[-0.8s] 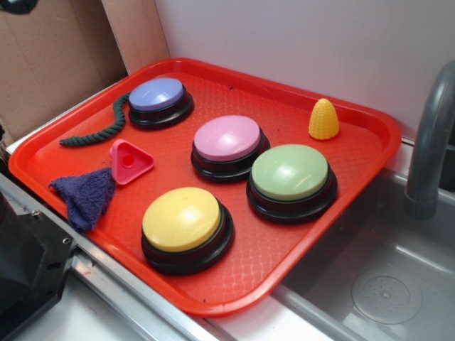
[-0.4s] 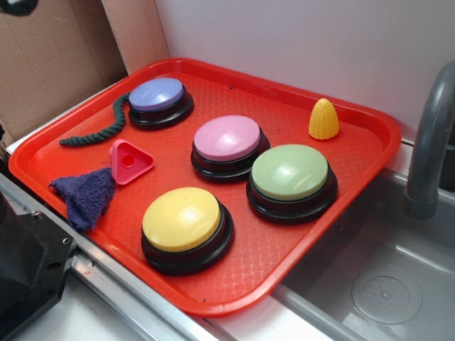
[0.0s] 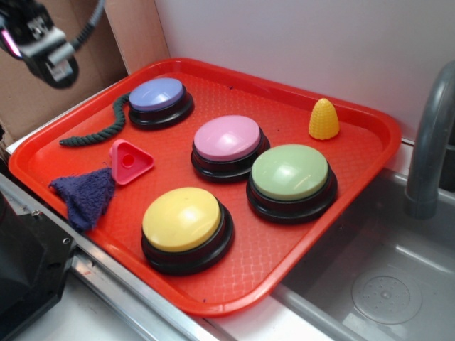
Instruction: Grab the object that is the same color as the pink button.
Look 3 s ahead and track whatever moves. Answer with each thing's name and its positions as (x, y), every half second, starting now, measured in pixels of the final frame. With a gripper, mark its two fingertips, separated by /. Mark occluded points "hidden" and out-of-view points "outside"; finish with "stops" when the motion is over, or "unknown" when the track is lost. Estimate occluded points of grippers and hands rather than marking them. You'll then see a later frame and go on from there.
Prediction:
pink triangular block: (130, 162) (130, 162) (130, 162) (129, 155) (123, 119) (117, 84) (111, 48)
robot's right gripper: (34, 57)/(68, 77) (91, 103)/(116, 130) (115, 135)/(140, 163) (122, 147)/(142, 168) (124, 153)/(136, 167) (109, 114)/(125, 123) (101, 40)/(123, 42)

